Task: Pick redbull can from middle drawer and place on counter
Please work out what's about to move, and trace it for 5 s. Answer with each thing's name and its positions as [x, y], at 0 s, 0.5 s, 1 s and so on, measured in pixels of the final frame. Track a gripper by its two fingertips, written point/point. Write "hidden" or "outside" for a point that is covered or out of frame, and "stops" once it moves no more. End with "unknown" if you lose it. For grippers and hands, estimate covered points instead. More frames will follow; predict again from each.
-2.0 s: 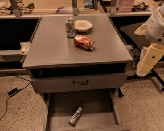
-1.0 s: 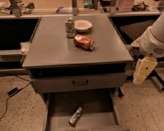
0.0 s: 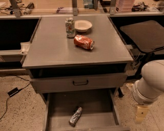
robot gripper with yellow fingers: [126, 85]/[138, 123] [120, 85]/[133, 122] [102, 88]/[121, 119] [96, 92]/[118, 121] [91, 94]/[116, 121] [76, 105]/[104, 117] [69, 114]/[97, 116] [68, 116]/[94, 118] [68, 114]/[94, 116] [68, 112]/[93, 114] [68, 112]/[92, 114]

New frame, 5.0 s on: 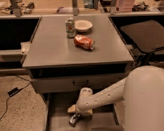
silver redbull can: [76, 116] [76, 117] [76, 119] [74, 118] [74, 116] [74, 111] [75, 103] [74, 94] [73, 88] [71, 77] [67, 59]
robot gripper with yellow fingers: [68, 112]/[92, 114] [70, 115]/[88, 117] [71, 117]/[81, 118] [69, 117]/[75, 119] [68, 114]/[73, 117] [68, 110]/[72, 112] [68, 103]/[73, 105] [66, 95]/[74, 94] [65, 89]/[74, 87] [63, 78]/[74, 75] [58, 60]/[72, 55]

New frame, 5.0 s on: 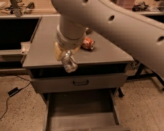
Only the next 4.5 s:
silver redbull can: [67, 59] [61, 48] [55, 37] [54, 42] [53, 47] [54, 48] [55, 48] stops
robot gripper with yellow fingers: [58, 60]/[72, 55] [53, 48]/[67, 46] [48, 36]/[62, 36] [47, 42]/[60, 41] [47, 47]/[59, 46] [47, 47]/[61, 47] [48, 48]/[62, 47] [40, 42]/[69, 43] [40, 33]/[72, 38] [39, 27]/[74, 35]

